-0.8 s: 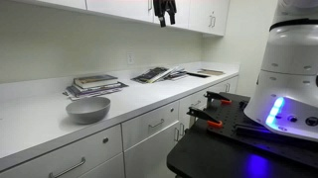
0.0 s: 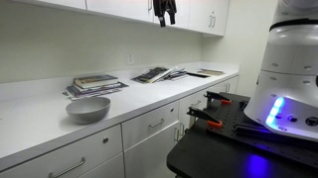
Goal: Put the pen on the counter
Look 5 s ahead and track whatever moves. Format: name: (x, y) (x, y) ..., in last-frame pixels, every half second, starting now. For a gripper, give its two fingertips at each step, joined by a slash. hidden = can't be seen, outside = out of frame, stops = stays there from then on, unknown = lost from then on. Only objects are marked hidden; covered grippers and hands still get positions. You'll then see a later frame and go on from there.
black pen: hidden hidden hidden hidden hidden hidden hidden (80, 105) (83, 90) (111, 80) (127, 85)
gripper: (172, 25)/(163, 27) (157, 46)/(140, 50) (133, 72)/(112, 75) (113, 85)/(94, 85) (98, 102)/(87, 97) (91, 114)/(85, 110) (89, 116)/(85, 113) (84, 114)/(82, 113) (81, 93)/(80, 93) (112, 83)/(110, 83) (129, 88)/(127, 88)

